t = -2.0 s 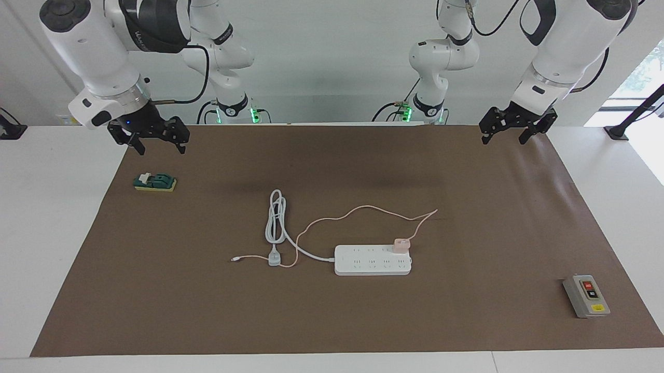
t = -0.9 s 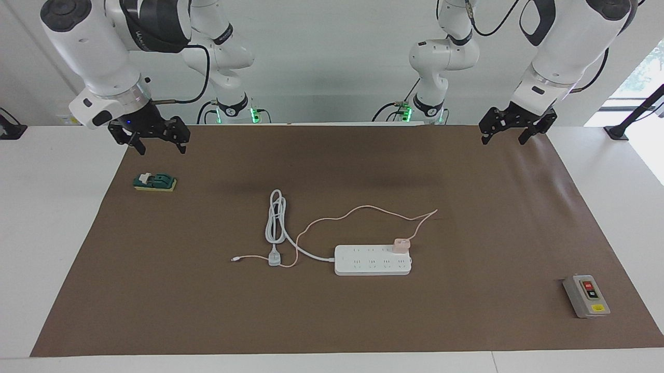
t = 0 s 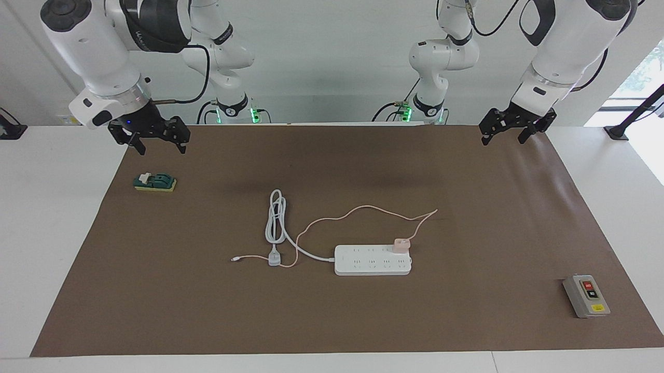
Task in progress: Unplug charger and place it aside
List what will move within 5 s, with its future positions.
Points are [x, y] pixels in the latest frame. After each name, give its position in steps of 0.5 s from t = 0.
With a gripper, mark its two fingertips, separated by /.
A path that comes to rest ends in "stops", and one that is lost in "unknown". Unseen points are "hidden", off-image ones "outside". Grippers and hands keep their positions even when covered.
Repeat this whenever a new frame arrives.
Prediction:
robot's left gripper: [485, 144]/[517, 139] [468, 154]/[494, 142] [454, 194]/[470, 173] [434, 231]/[433, 202] [416, 247]/[411, 218] [407, 260]/[402, 231] [407, 262]/[402, 233] [405, 264]/[400, 236] [405, 262]/[401, 234] [405, 259]/[401, 233] [403, 252]/[402, 243]
robot's right gripper: [146, 152]/[183, 151] [202, 152]/[230, 164] [245, 180]/[258, 202] [290, 206]/[295, 232] [322, 220]/[322, 248] [334, 235]/[336, 263] [339, 247]/[342, 275] [346, 243]/[351, 271] stops

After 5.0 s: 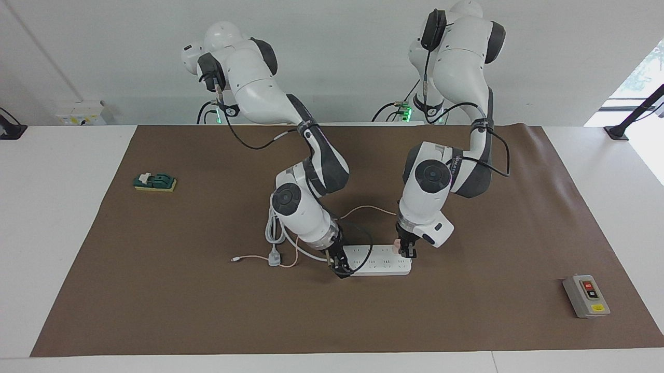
pink charger with cable: [402, 246] [402, 246] [402, 246] [402, 246] [409, 234] [451, 207] [503, 179] [508, 171] [482, 178] [471, 185] [475, 185]
robot's left gripper: [403, 252]/[402, 243] [403, 252]/[402, 243] [403, 252]/[402, 243] [403, 252]/[402, 243] [417, 235]/[415, 225] [445, 213]/[450, 205] [497, 184]/[506, 180] [502, 170]/[510, 170] [477, 177]/[485, 177] [466, 186]/[473, 185] [473, 183]/[493, 181]
robot's right gripper: [346, 248]/[350, 273] [346, 248]/[350, 273] [346, 248]/[350, 273] [346, 248]/[350, 273] [346, 248]/[350, 273] [346, 248]/[350, 273] [344, 247]/[349, 274] [327, 241]/[332, 269] [327, 240]/[331, 267] [317, 242]/[320, 269] [287, 226]/[299, 251]

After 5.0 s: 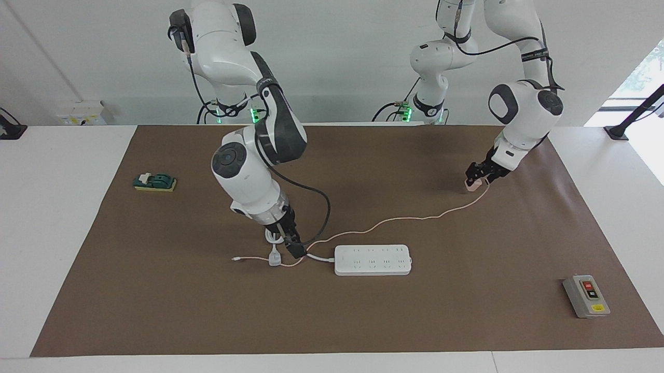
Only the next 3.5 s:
robot's left gripper: [471, 184]/[490, 182] [494, 173]/[516, 171] [540, 148]/[566, 145] [552, 129]/[584, 124] [516, 139]/[551, 137] [502, 137]/[537, 136] [493, 133]/[528, 132] [493, 132]/[528, 131]
robot's right gripper: [292, 228]/[302, 253] [231, 213]/[256, 227] [178, 199]/[211, 205] [166, 180]/[202, 183] [167, 165]/[203, 167] [163, 166]/[200, 167] [161, 162]/[198, 163] [162, 156]/[199, 156]

